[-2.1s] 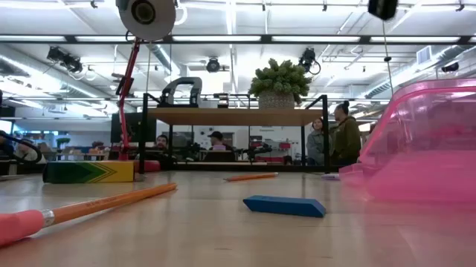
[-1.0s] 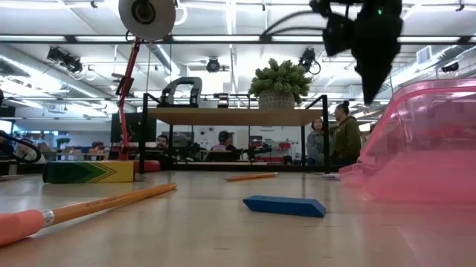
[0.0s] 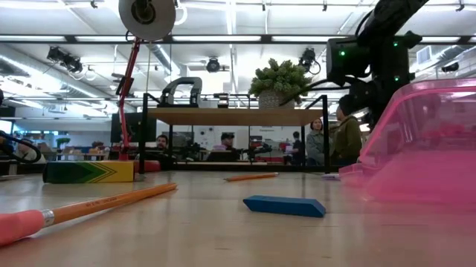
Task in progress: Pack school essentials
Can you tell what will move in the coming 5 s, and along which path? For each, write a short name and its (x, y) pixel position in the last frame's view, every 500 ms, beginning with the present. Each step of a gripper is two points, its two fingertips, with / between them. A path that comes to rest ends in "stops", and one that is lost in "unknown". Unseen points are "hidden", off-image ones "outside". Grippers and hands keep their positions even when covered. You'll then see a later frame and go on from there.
light purple pen: (363, 178) (363, 178) (363, 178) (363, 178) (365, 175) (378, 128) (395, 71) (435, 29) hidden hidden hidden
robot's right gripper: (403, 162)/(393, 161) (370, 161)/(363, 161) (382, 173)/(375, 172) (390, 181)/(383, 180) (387, 183)/(385, 183) (369, 132)/(368, 134) (386, 48)/(385, 54) outside outside outside outside

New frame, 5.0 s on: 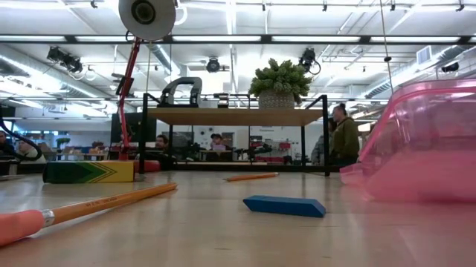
blue eraser: (285, 206) (285, 206) (285, 206) (285, 206) (286, 208) (303, 187) (328, 125) (347, 61) hidden hidden hidden
robot's left gripper: outside (285, 89)/(266, 57) (284, 178)/(258, 178) (289, 198)/(269, 216) (286, 221)/(276, 232) (295, 211)/(292, 215) (331, 104)/(330, 98) (379, 35)/(384, 24) outside outside (321, 58)/(343, 30)

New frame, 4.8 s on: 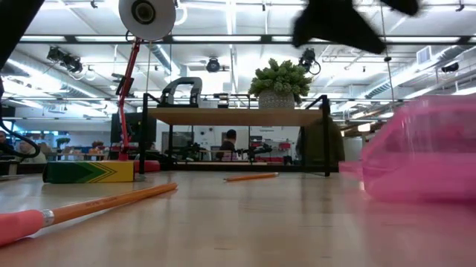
pencil with pink eraser cap: (82, 210) (82, 210) (82, 210) (82, 210) (82, 210) (83, 210) (82, 210) (81, 209) (83, 205) (86, 204) (176, 134)
robot's left gripper: (381, 52)/(414, 14) (246, 72)/(260, 58) (210, 64)/(221, 53) (159, 85)/(182, 64) (73, 116)/(112, 99) (63, 204)/(118, 194) (50, 196)/(96, 191) (49, 229)/(84, 229) (62, 230)/(66, 230) (74, 220)/(77, 220) (148, 149)/(150, 149)

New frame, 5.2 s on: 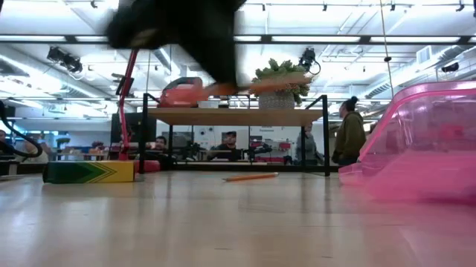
pencil with pink eraser cap: (234, 88) (313, 63) (392, 38) (431, 58) (444, 75) hidden hidden hidden hidden hidden hidden
translucent pink pencil case: (419, 144) (419, 144) (419, 144) (419, 144) (419, 144) (418, 160) (419, 150) (419, 148) (419, 151) stops
robot's left gripper: (232, 90)/(234, 89) (377, 32)/(380, 28) (401, 27)/(404, 23) (434, 64)/(439, 58) (454, 77)/(464, 68) (463, 72)/outside (410, 103)/(430, 87) (282, 120)/(294, 115) (262, 138)/(285, 134) (252, 161)/(271, 162) (242, 178)/(259, 181)

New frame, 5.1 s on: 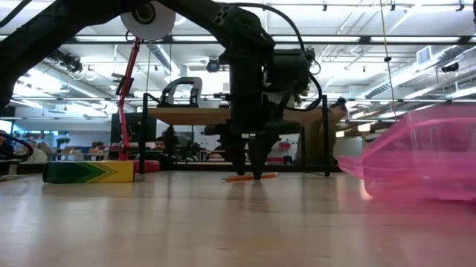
orange pencil: (251, 177) (258, 176) (259, 173) (241, 178) (230, 177) (227, 177) (229, 177) (235, 177) (264, 174) (272, 178) (272, 178)
robot's left gripper: (243, 180)/(258, 182) (255, 183)/(256, 184) (264, 159)/(265, 159) (302, 112)/(303, 112) (235, 144)/(244, 145) (208, 175)/(224, 179) (211, 187)/(220, 188) (217, 187)/(217, 187) (258, 153)/(259, 153) (289, 116)/(290, 115) (272, 141)/(283, 139)

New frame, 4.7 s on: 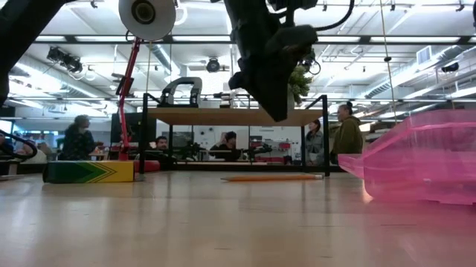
robot's left gripper: (280, 120)/(284, 119) (257, 162)/(268, 163) (256, 176)/(267, 179) (257, 171)/(268, 172) (249, 167)/(257, 169) (249, 188)/(256, 190) (253, 193)/(254, 194) (263, 147)/(263, 147) (215, 142)/(215, 142) (208, 162)/(208, 162) (219, 129)/(219, 129)

